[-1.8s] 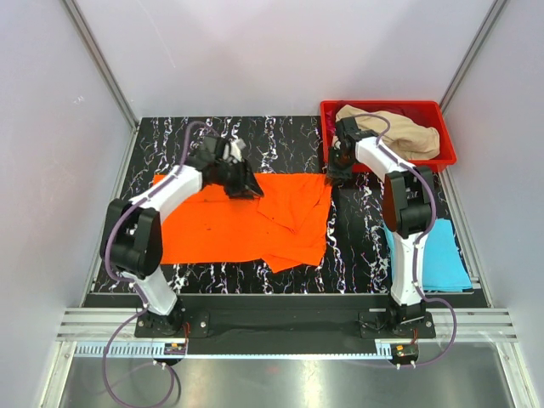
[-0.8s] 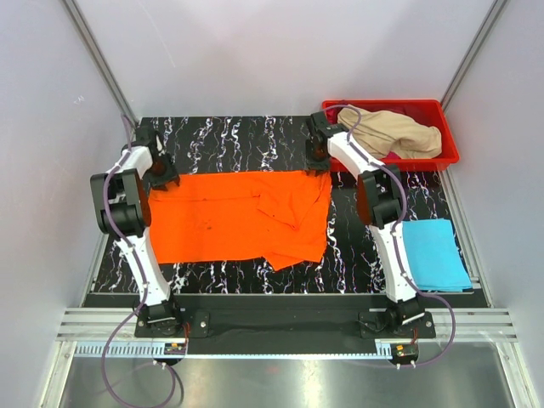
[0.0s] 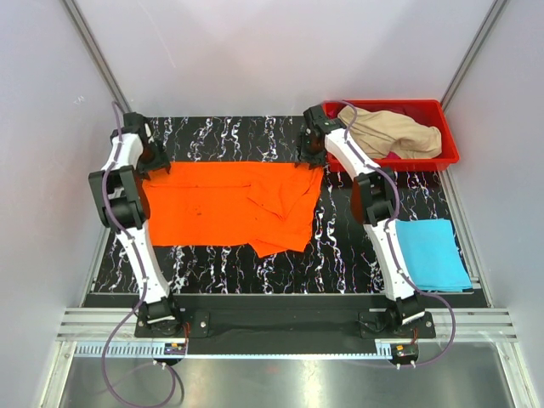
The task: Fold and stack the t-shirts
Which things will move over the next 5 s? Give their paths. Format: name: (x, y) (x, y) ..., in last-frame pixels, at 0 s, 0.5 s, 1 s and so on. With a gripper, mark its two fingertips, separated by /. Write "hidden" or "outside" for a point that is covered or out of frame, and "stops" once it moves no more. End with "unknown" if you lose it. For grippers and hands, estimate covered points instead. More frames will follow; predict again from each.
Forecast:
robot's left gripper: (151, 178)/(168, 172) (150, 204)/(166, 195) (128, 238)/(139, 226) (127, 245)/(135, 236) (125, 246)/(135, 234) (125, 250)/(133, 241) (124, 238)/(124, 238) (128, 240)/(128, 240) stops
robot's right gripper: (297, 166)/(309, 168) (294, 174)/(311, 176) (306, 240)/(320, 241) (302, 237)/(316, 239) (303, 243)/(317, 246) (304, 248)/(317, 251) (305, 255)/(318, 258) (300, 246)/(305, 247) (299, 243)/(305, 243) (295, 248)/(303, 250) (301, 249)/(301, 249)

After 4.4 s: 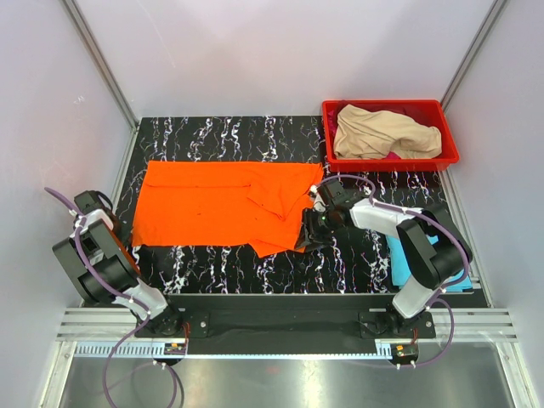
robot's left gripper: (130, 241)/(130, 241) (130, 241)/(130, 241) (130, 243)/(130, 243) (129, 243)/(129, 243) (123, 224)/(123, 224) (136, 238)/(142, 231) (141, 251)/(148, 243) (139, 258)/(147, 247) (139, 258)/(145, 249) (138, 247)/(139, 246) (134, 252)/(140, 243)
robot's right gripper: (296, 248)/(304, 250) (300, 250)/(300, 250) (306, 245)/(306, 245) (312, 234)/(312, 234) (316, 218)/(316, 218) (313, 221)/(313, 221) (313, 223)/(313, 223) (314, 226)/(314, 226) stops

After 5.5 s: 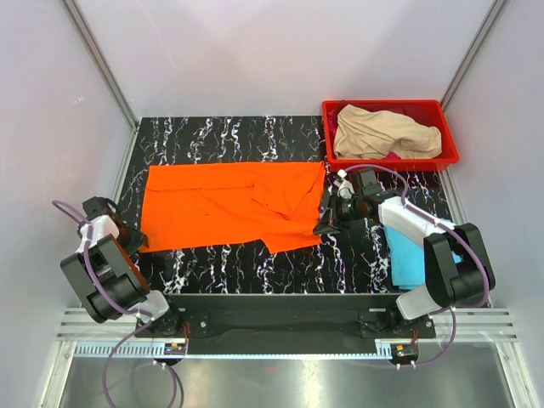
robot's left gripper: (140, 256)/(146, 247) (140, 254)/(147, 245) (141, 247)/(141, 247) (137, 241)/(137, 241) (136, 235)/(136, 235) (138, 235)/(138, 235) (138, 234)/(138, 234) (137, 237)/(137, 237) (132, 229)/(132, 229) (139, 201)/(139, 201) (143, 196)/(143, 196)
robot's right gripper: (314, 231)/(314, 231) (314, 231)/(314, 231) (315, 232)/(315, 232) (313, 230)/(313, 230) (315, 233)/(315, 233) (311, 231)/(314, 233) (312, 236)/(312, 237) (313, 241)/(313, 241) (315, 233)/(315, 233) (313, 212)/(313, 212) (312, 202)/(312, 202)

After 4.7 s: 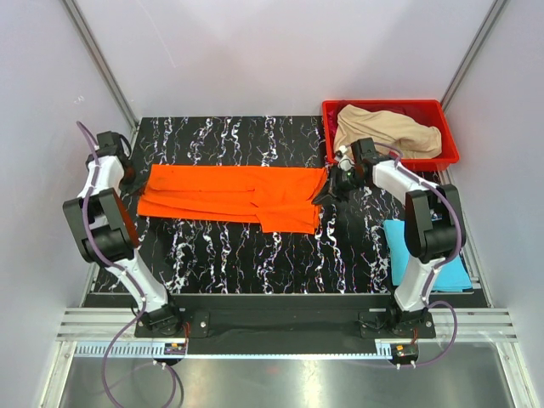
robot's left gripper: (142, 193)/(142, 193) (142, 195)/(142, 195) (143, 196)/(143, 196) (142, 195)/(145, 193) (141, 185)/(147, 181) (190, 208)/(194, 206) (192, 208)/(194, 207) (192, 209)/(194, 208) (191, 209)/(192, 208) (188, 207)/(190, 206) (187, 190)/(189, 189)
robot's right gripper: (313, 203)/(313, 203) (312, 198)/(312, 198) (313, 195)/(313, 195) (313, 192)/(314, 193) (313, 190)/(319, 192) (247, 222)/(249, 222) (247, 214)/(249, 214) (244, 209)/(247, 209) (246, 196)/(251, 196) (249, 191)/(254, 190) (240, 209)/(243, 209)

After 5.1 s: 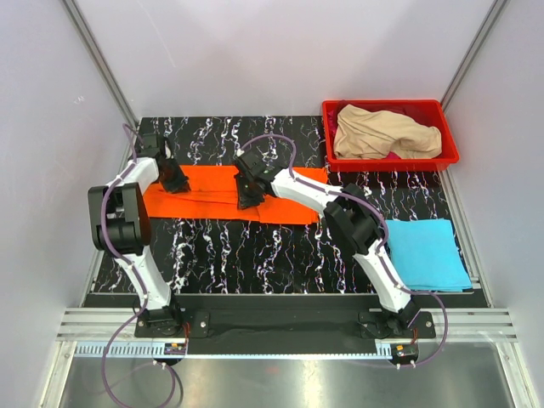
robot's left gripper: (187, 190)/(189, 188) (186, 201)/(187, 200) (187, 207)/(188, 207) (185, 209)/(185, 209) (185, 210)/(185, 209) (184, 210)/(185, 209) (184, 210)/(185, 209) (184, 210)/(184, 209) (183, 209)/(183, 209) (227, 190)/(230, 189) (246, 199)/(249, 198)
robot's right gripper: (240, 208)/(242, 208) (240, 204)/(243, 204) (245, 206)/(249, 205) (247, 204)/(251, 203) (251, 177)/(255, 177) (235, 213)/(240, 212) (239, 206)/(245, 206) (244, 199)/(251, 198) (251, 184)/(260, 182) (294, 193)/(308, 194) (302, 219)/(311, 221)

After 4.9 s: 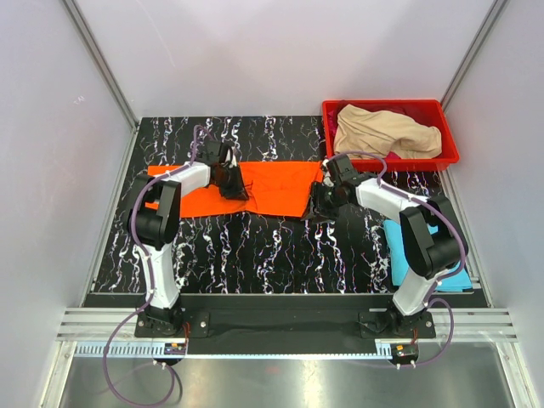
robot's left gripper: (246, 199)/(248, 198) (246, 200)/(249, 199) (246, 201)/(249, 200) (246, 201)/(249, 200) (247, 204)/(250, 203) (251, 201)/(255, 200) (266, 194)/(270, 192) (268, 180)/(273, 179) (260, 177)/(265, 176) (268, 199)/(269, 199) (267, 182)/(267, 181)
robot's right gripper: (303, 219)/(312, 222) (302, 220)/(309, 222) (302, 217)/(306, 218) (303, 205)/(303, 205) (297, 174)/(297, 174) (289, 160)/(290, 161) (297, 168)/(303, 170) (309, 189)/(316, 191) (310, 200)/(318, 203) (314, 209)/(322, 212) (316, 210)/(324, 212)

